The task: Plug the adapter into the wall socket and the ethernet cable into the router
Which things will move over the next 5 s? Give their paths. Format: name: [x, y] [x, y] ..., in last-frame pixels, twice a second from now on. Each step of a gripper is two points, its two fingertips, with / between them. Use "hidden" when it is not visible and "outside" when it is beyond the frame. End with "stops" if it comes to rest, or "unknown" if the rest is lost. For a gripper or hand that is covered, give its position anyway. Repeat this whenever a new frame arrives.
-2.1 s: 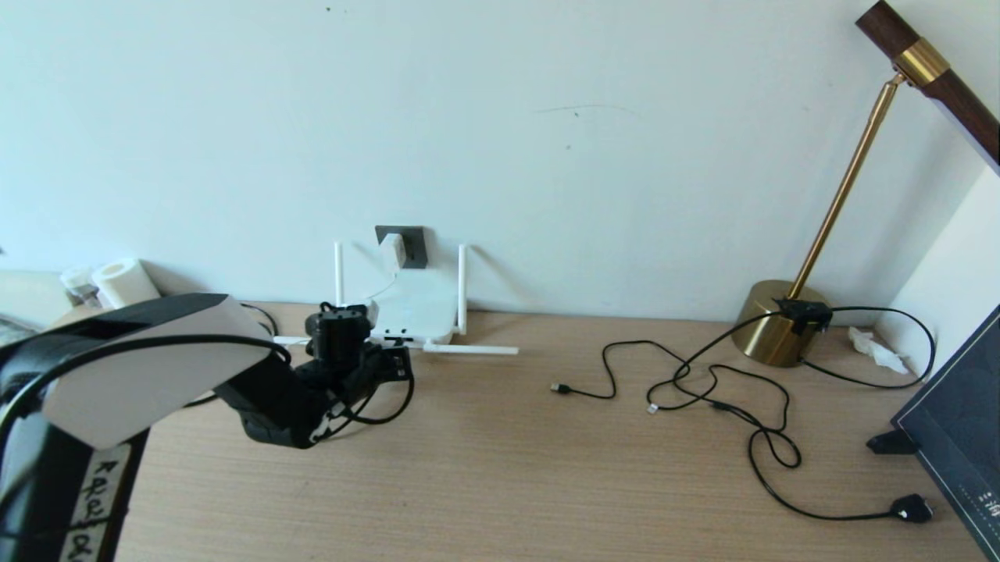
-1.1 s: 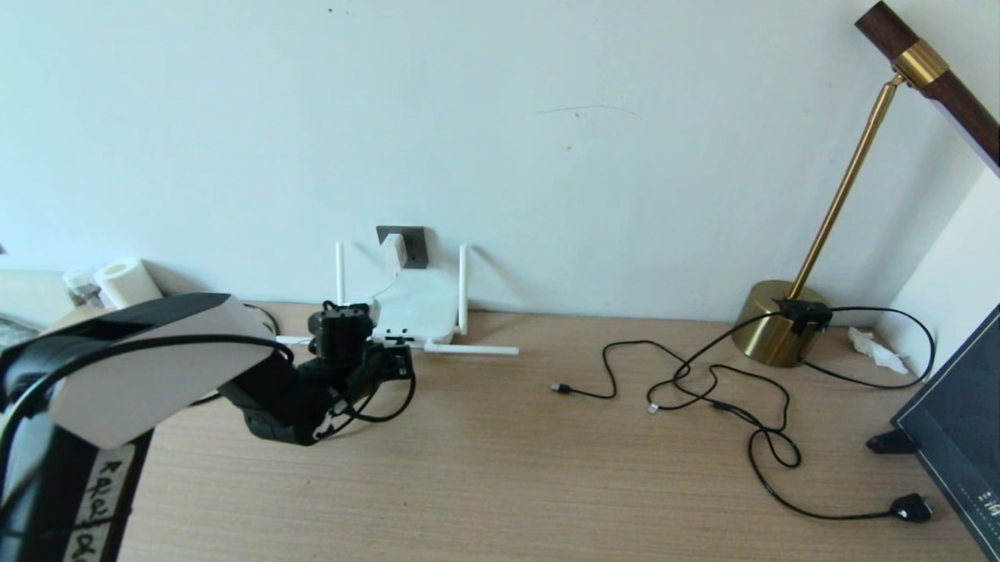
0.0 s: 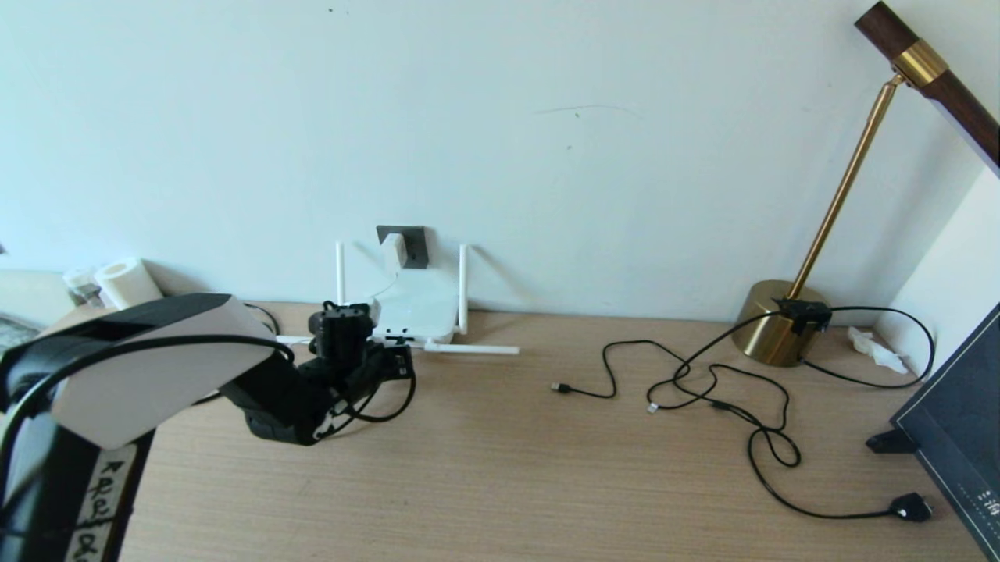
robot's left gripper: [390, 346]/[393, 346] [391, 345]/[394, 345] [391, 345]/[395, 345] [391, 345]/[394, 345] [391, 342]/[395, 341] [391, 345]/[395, 344] [391, 344]/[395, 344] [381, 344]/[407, 343] [371, 345]/[414, 344] [363, 354]/[414, 354] [335, 333]/[392, 332]

